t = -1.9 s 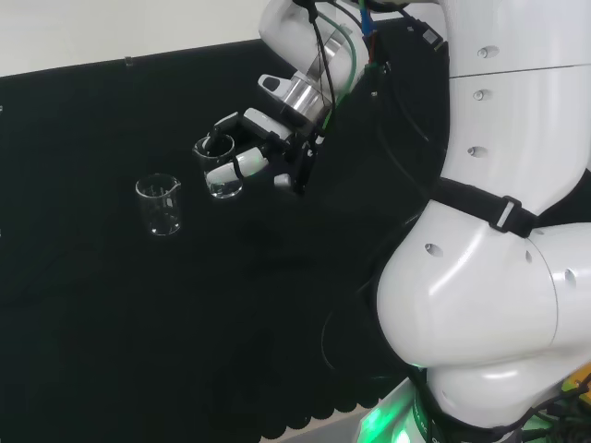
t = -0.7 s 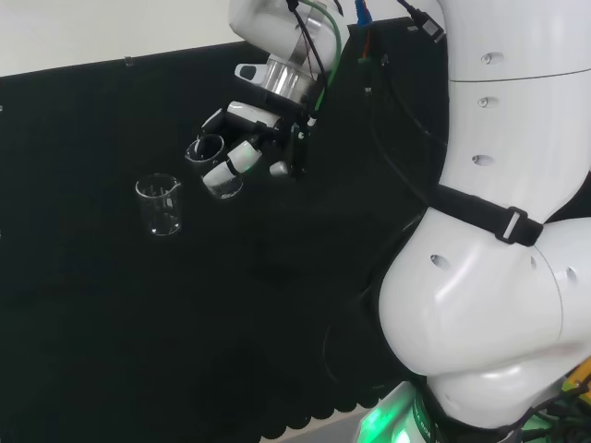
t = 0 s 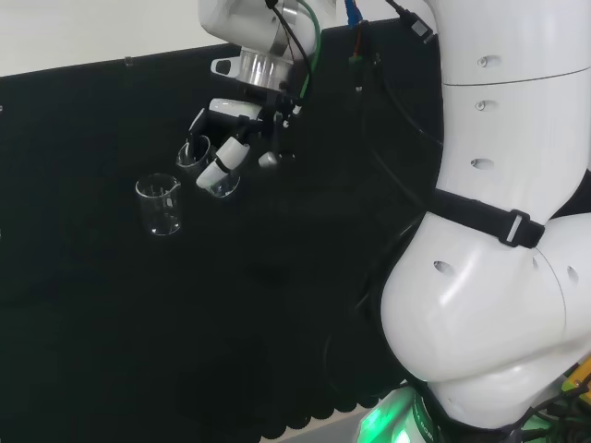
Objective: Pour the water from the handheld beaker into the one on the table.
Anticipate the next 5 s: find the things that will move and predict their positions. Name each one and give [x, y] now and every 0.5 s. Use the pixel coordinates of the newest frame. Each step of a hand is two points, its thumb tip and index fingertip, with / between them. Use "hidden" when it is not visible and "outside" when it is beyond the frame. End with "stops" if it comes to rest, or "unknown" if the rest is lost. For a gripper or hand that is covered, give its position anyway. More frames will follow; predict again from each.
clear glass beaker: [209, 167] [208, 166] [206, 167] [204, 167] [202, 166] [199, 166] [195, 166] stops
white and black robot hand: [199, 184]/[188, 154] [199, 184]/[187, 155] [198, 186]/[184, 157] [196, 186]/[181, 158] [195, 186]/[178, 160] [192, 186]/[175, 161] [189, 186]/[170, 162] stops

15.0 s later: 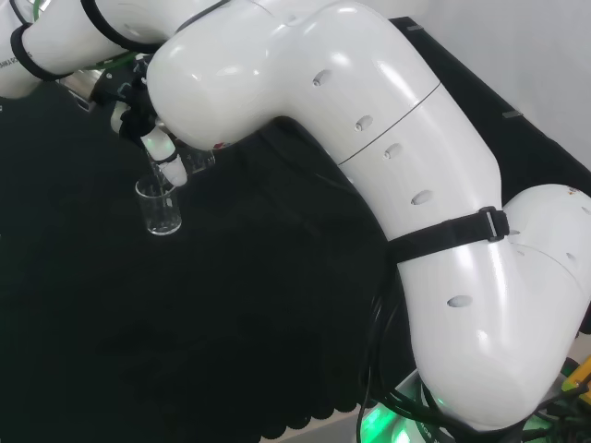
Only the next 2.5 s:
clear glass beaker: [181, 156] [181, 156] [180, 155] [179, 155] [177, 152] [179, 142]
white and black robot hand: [182, 184]/[157, 163] [181, 183]/[157, 162] [181, 182]/[156, 162] [179, 182]/[155, 162] [177, 179]/[153, 159] [177, 168]/[153, 148]

